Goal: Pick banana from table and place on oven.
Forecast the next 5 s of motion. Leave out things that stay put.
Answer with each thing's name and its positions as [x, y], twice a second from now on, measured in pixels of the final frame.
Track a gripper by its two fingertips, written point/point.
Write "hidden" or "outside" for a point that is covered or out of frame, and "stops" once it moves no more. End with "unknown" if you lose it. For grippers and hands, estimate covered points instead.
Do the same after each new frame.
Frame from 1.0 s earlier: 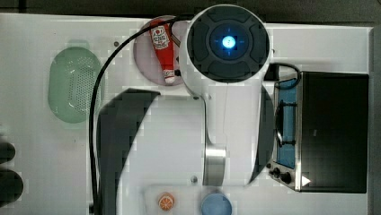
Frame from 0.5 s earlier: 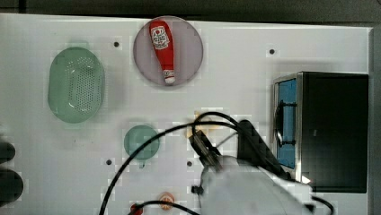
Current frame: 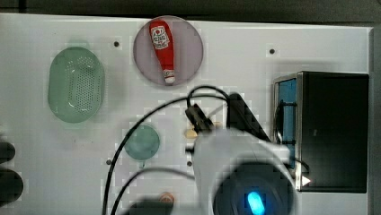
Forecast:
half-peeled yellow toy banana: [203, 128] hidden [203, 128] [204, 132] [201, 131] [204, 123] [210, 101] [258, 109] hidden hidden [335, 131]
gripper: [222, 153]/[199, 119] [204, 149]/[188, 126] [206, 141]/[192, 120] [207, 143]/[198, 129] [200, 135]/[196, 128] [201, 131]/[195, 123] [214, 106]/[205, 93] [286, 124]/[279, 110] [339, 138]/[331, 126] [359, 147]/[348, 136] [377, 150]/[349, 126]

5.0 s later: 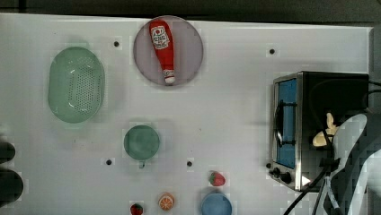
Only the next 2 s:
gripper: [378, 149]/[349, 126] [334, 126]/[305, 108] [257, 99]/[228, 75] [204, 122]/[168, 92] [236, 130]/[203, 94]

